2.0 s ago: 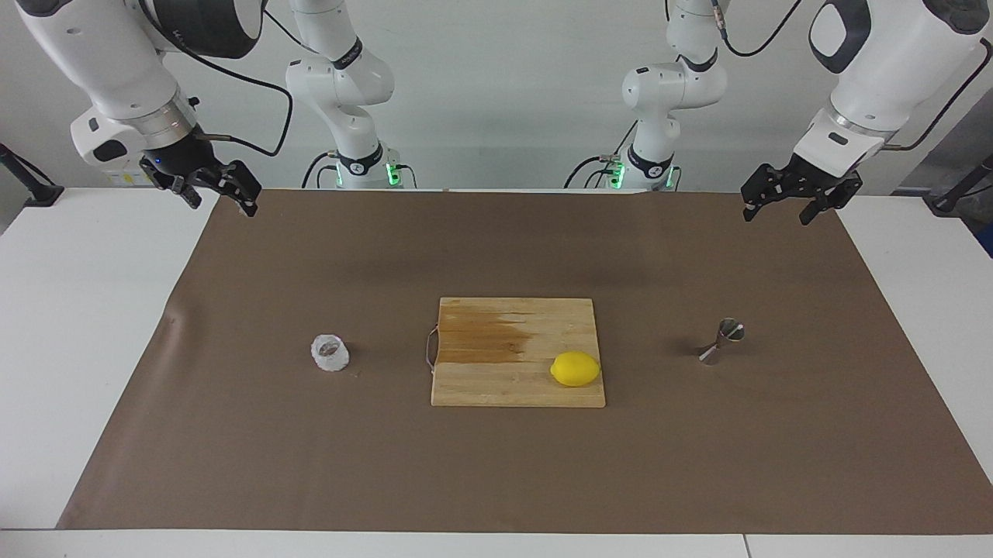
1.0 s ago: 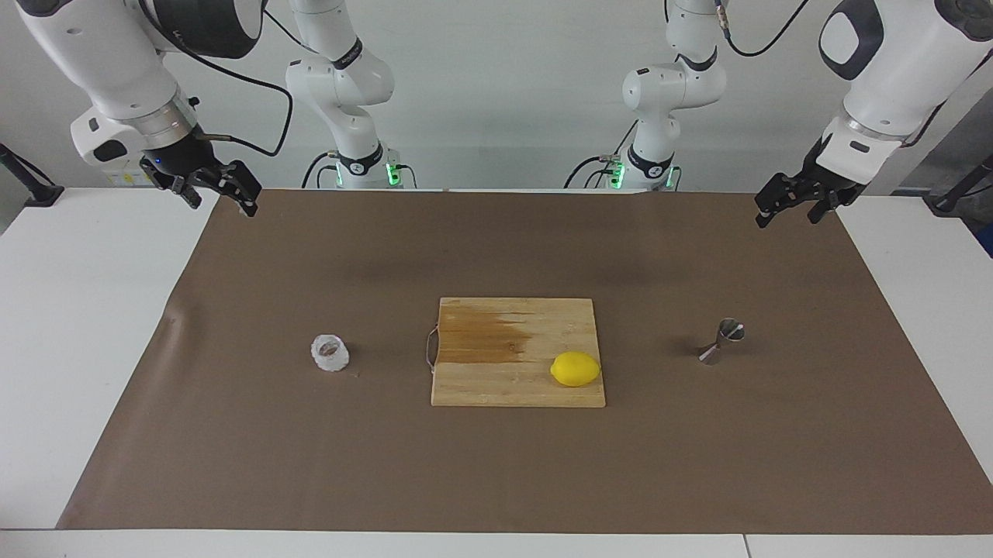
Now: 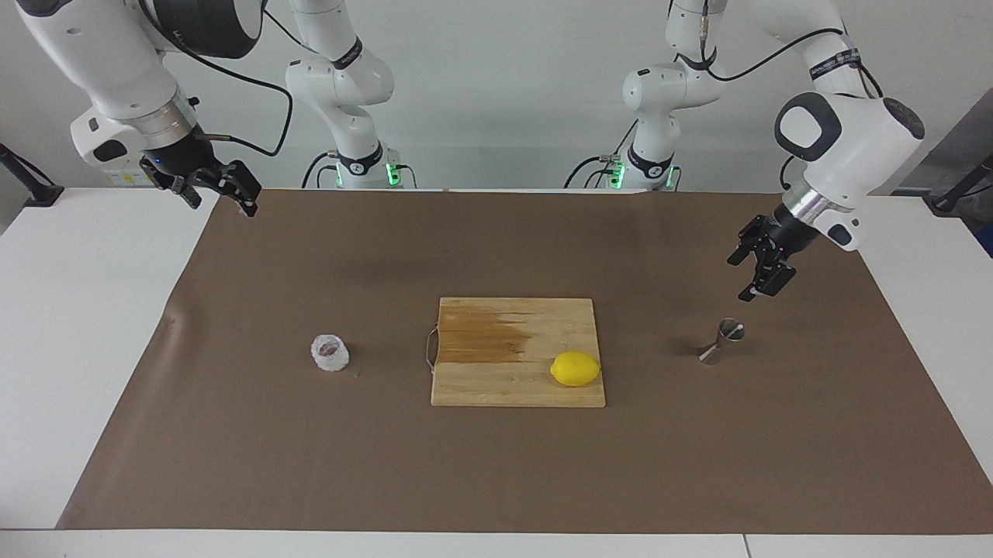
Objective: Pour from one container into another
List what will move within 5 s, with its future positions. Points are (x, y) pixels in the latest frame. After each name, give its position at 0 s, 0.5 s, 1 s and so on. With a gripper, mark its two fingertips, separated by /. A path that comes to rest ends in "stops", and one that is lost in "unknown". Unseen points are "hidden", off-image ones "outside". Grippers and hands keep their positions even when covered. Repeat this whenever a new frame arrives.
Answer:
metal jigger: (722, 341) (722, 341) (722, 341) (722, 341) (722, 341) (722, 341) (722, 341) (722, 340) (722, 339) (719, 337) (657, 325)
robot's left gripper: (748, 298)/(735, 265) (771, 322)/(731, 291) (765, 333)/(725, 303) (749, 342)/(709, 314) (750, 343)/(710, 315) (752, 344)/(714, 320) (746, 346)/(710, 324) (743, 346)/(714, 327) (738, 344)/(717, 332) (736, 345)/(716, 331) (684, 337)/(665, 321)

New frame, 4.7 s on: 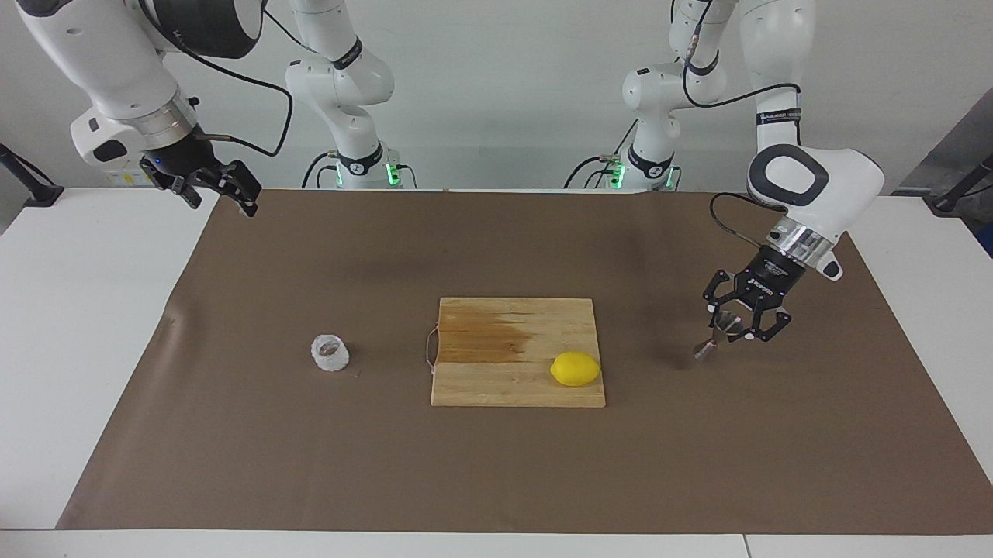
metal jigger: (718, 336) (627, 320) (529, 301) (477, 321) (457, 323) (455, 323) (462, 320) (465, 319) (470, 317) stops
robot's left gripper: (733, 344)/(713, 329) (644, 328)/(626, 311) (532, 304)/(518, 288) (479, 331)/(465, 316) (452, 329)/(440, 315) (456, 331)/(443, 317) (459, 332)/(449, 320) (457, 330)/(451, 322) (460, 329)/(452, 322) (466, 330)/(450, 316) (474, 332)/(446, 306)

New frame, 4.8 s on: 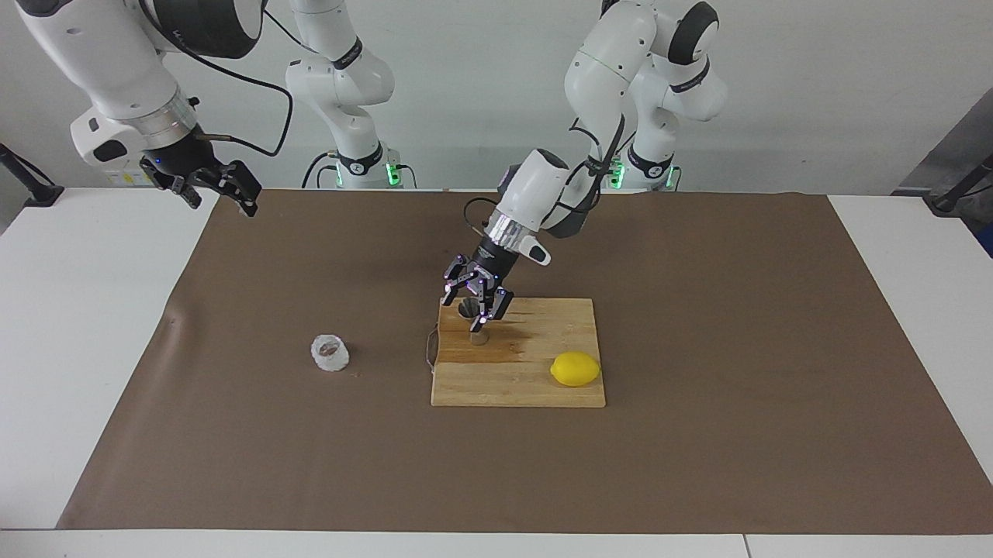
robot's left gripper: (474, 332)/(447, 307) (474, 331)/(445, 305) (490, 317)/(460, 287) (561, 321)/(539, 287) (644, 346)/(620, 315) (728, 353)/(706, 322) (728, 329)/(748, 306) (734, 290)/(779, 283) (735, 234)/(788, 232) (735, 215)/(788, 216) (740, 215)/(793, 215)
robot's right gripper: (199, 204)/(251, 211) (199, 204)/(251, 211) (200, 202)/(252, 209) (201, 198)/(253, 205) (197, 221)/(253, 210) (229, 292)/(273, 263) (262, 347)/(291, 310) (304, 365)/(324, 328) (326, 371)/(341, 333) (327, 372)/(342, 334) (335, 373)/(344, 349)

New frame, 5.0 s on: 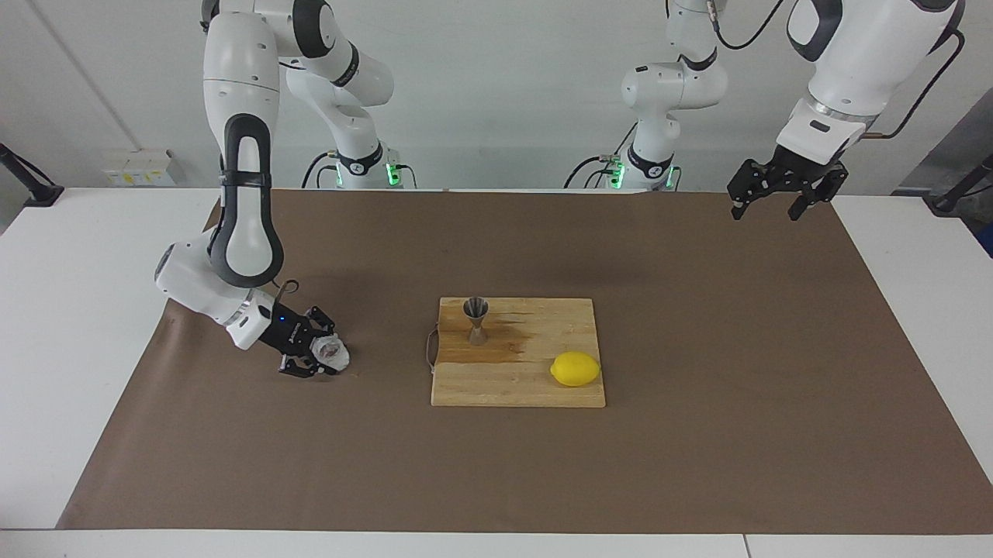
small clear glass: (330, 352) (333, 353) (381, 339) (442, 332) (446, 319) (448, 309) (442, 311) (451, 304) stops
robot's right gripper: (335, 372)/(344, 350) (339, 372)/(347, 351) (385, 360)/(394, 338) (443, 352)/(451, 330) (434, 343)/(439, 322) (446, 332)/(447, 312) (440, 332)/(442, 313) (447, 324)/(448, 307) stops

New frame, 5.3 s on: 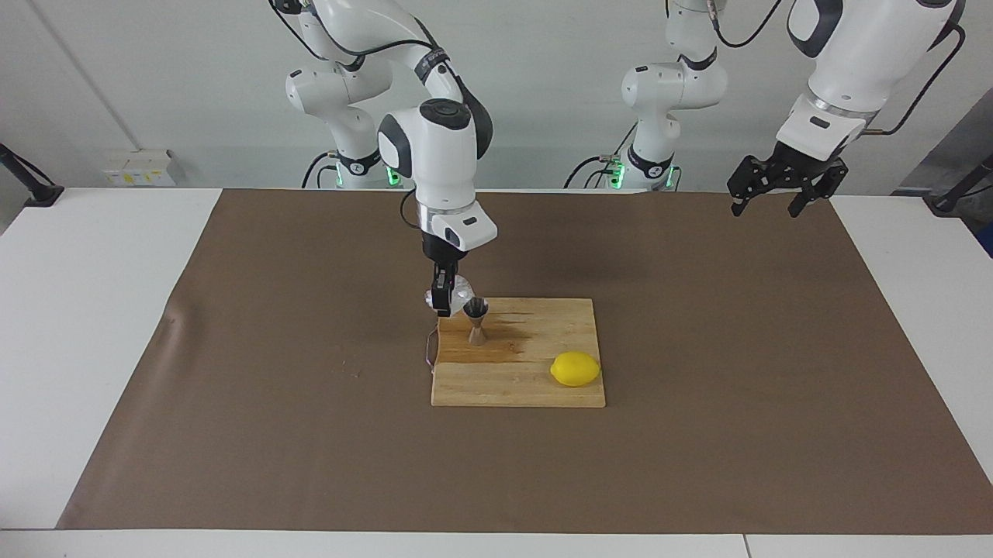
small clear glass: (450, 295) (457, 297) (429, 306) (377, 323) (339, 341) (324, 353) stops
robot's right gripper: (446, 315)/(449, 297) (451, 319)/(457, 300) (425, 330)/(431, 310) (375, 346)/(383, 326) (338, 362)/(347, 342) (329, 372)/(337, 353) (323, 377)/(337, 346) (318, 357)/(338, 318) (298, 339)/(331, 304) (290, 302)/(335, 286) (260, 257)/(311, 254)

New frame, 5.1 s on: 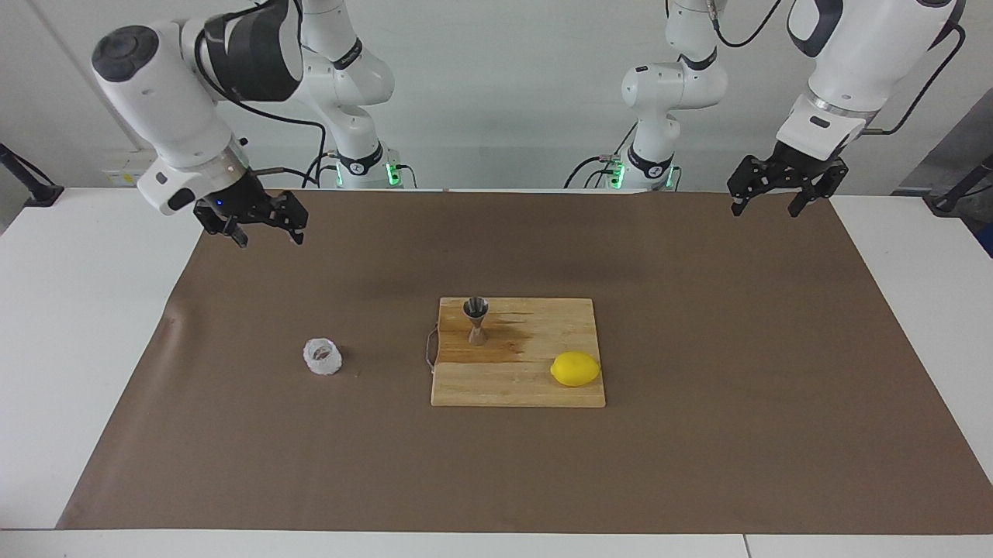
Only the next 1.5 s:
robot's right gripper: (247, 244)/(299, 240) (223, 217)/(277, 216) (212, 207)/(264, 208) (209, 206)/(262, 207)

